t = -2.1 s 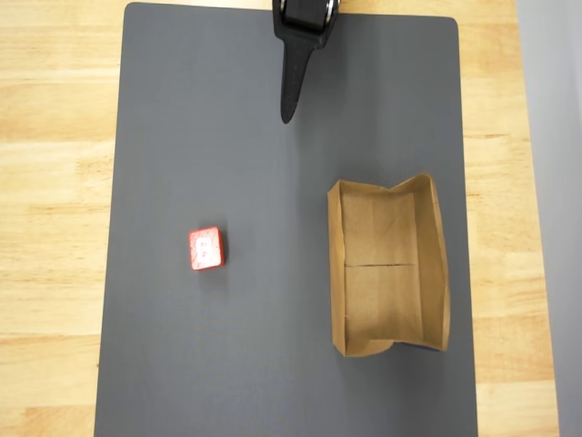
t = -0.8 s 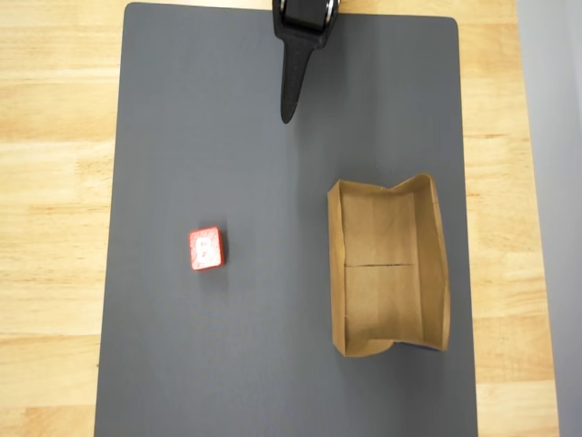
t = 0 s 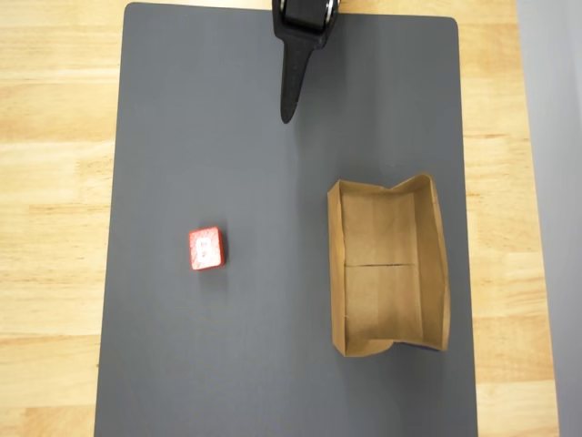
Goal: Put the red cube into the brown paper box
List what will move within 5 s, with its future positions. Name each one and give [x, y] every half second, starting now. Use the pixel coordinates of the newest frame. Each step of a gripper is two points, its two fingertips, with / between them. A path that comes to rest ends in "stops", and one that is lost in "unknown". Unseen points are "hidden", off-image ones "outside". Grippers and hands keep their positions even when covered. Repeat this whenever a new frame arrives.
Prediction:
black robot gripper: [286, 122]/[286, 117] [286, 122]/[286, 117] [286, 122]/[286, 117] [286, 122]/[286, 117] [284, 125]/[285, 117] [282, 128]/[283, 117] [252, 156]/[257, 138] [222, 215]/[226, 183] [207, 259]/[206, 212] [185, 273]/[185, 212] [189, 282]/[189, 217]

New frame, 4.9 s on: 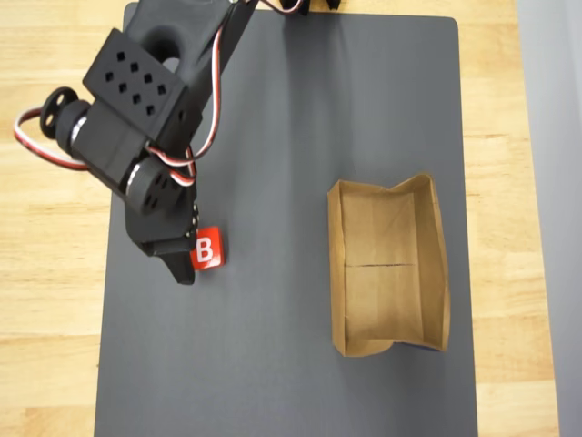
red cube: [207, 248] [207, 247] [207, 246] [205, 244] [203, 242] [201, 244] [209, 250] [264, 244] [319, 239] [350, 241] [375, 247]
black robot gripper: [187, 283]/[187, 217] [196, 280]/[195, 218] [200, 279]/[199, 220] [200, 275]/[199, 221] [200, 268]/[199, 221] [199, 271]/[197, 225] [206, 283]/[204, 230] [267, 275]/[257, 222] [327, 268]/[310, 214] [360, 270]/[338, 217] [388, 274]/[361, 223]

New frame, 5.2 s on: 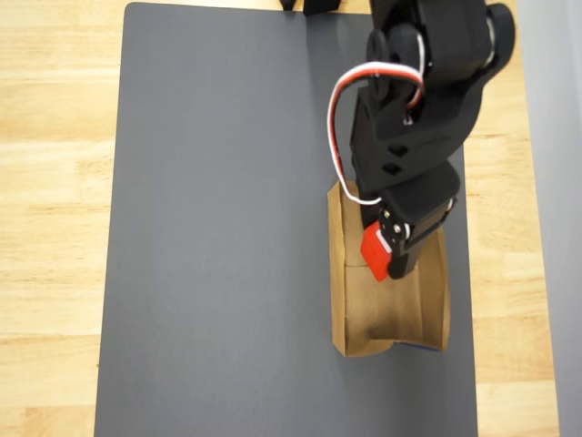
red cube: [384, 249] [371, 293] [368, 301] stops
black robot gripper: [397, 277]/[368, 226] [413, 298]/[368, 227] [366, 267]/[335, 216] [305, 222]/[294, 203] [292, 129]/[290, 125] [304, 115]/[302, 112] [311, 123]/[309, 118] [315, 125]/[313, 120] stops

